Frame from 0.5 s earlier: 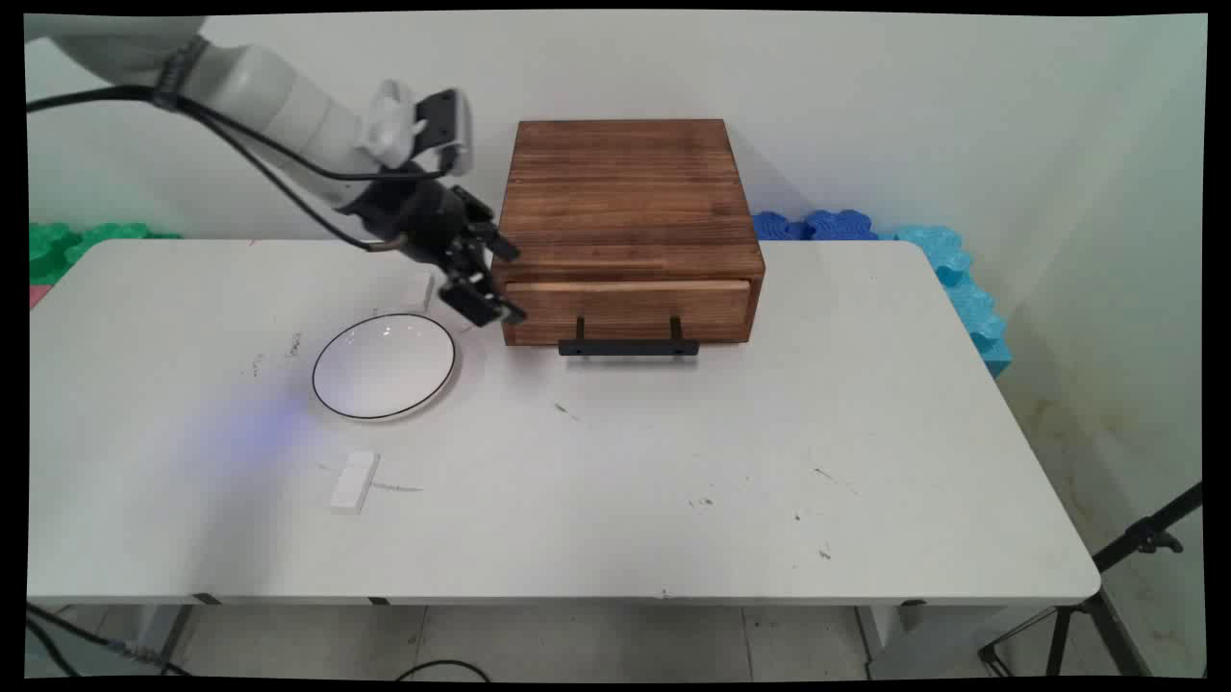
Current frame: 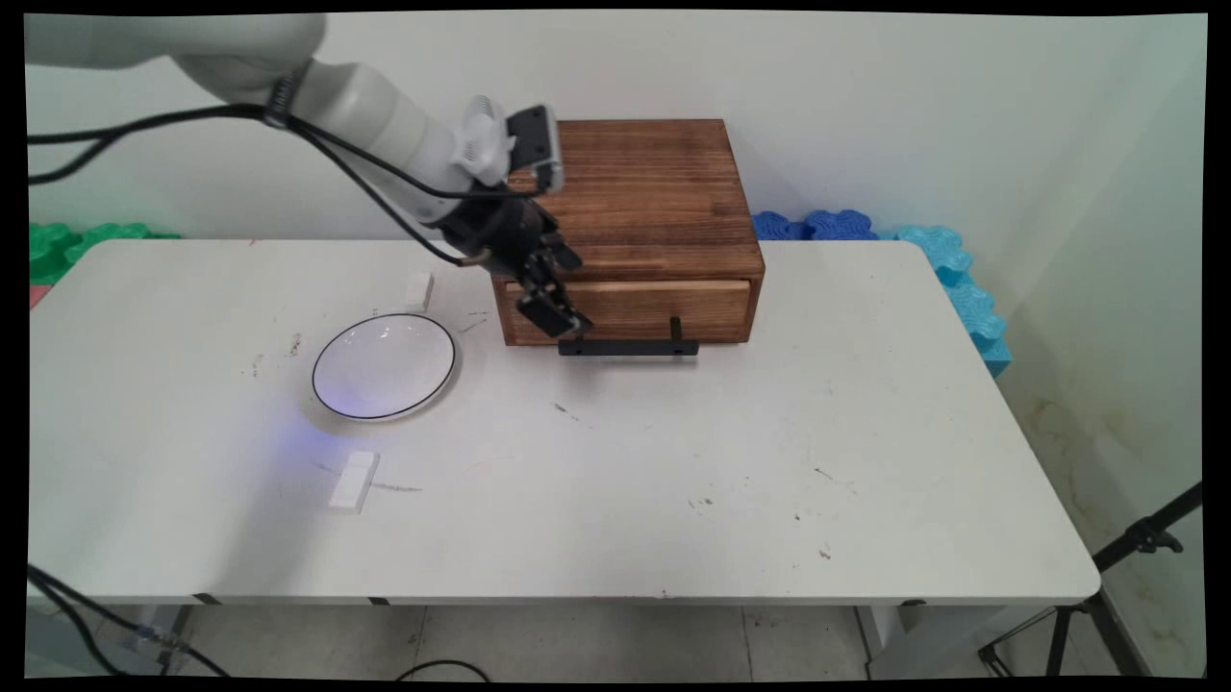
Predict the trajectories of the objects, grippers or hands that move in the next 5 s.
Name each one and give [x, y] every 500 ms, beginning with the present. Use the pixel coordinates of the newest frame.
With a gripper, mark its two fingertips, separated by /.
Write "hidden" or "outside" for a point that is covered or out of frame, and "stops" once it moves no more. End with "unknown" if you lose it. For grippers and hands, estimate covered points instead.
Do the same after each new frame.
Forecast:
wooden drawer with black handle: [627, 238] [627, 238] [627, 238] [627, 238] [627, 238] [627, 239] [627, 248] [629, 265] [629, 282] [631, 305] [631, 328]
metal fork: hidden hidden hidden hidden hidden hidden hidden hidden [621, 323] [621, 342] [623, 364]
white cutlery rest: hidden hidden hidden hidden hidden hidden hidden hidden [662, 281] [664, 295] [666, 314]
white cutlery rest: hidden hidden hidden hidden hidden hidden hidden [666, 297] [667, 315] [668, 336] [670, 359]
black robot gripper: [585, 331]/[577, 265] [604, 354]/[597, 287] [624, 376]/[616, 309] [643, 398]/[635, 329] [647, 404]/[638, 336] [650, 411]/[640, 343] [650, 428]/[640, 356] [650, 451]/[640, 376] [650, 477]/[640, 399] [650, 509]/[640, 427] [648, 541]/[638, 456]

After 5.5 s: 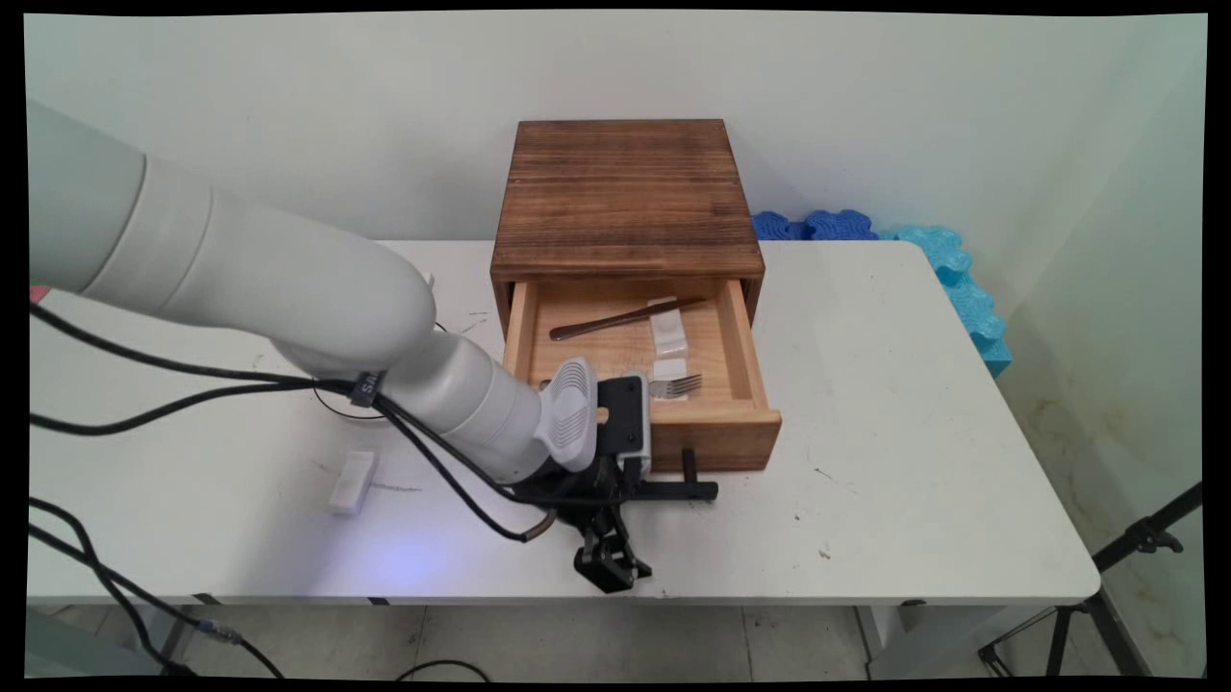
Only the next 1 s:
wooden drawer with black handle: [633, 348] [635, 364] [635, 379]
metal fork: [623, 386] [625, 403] [625, 417]
white cutlery rest: [671, 381] [671, 397] [673, 411]
black robot gripper: [646, 573]/[637, 482] [644, 596]/[635, 502] [643, 618]/[633, 522]

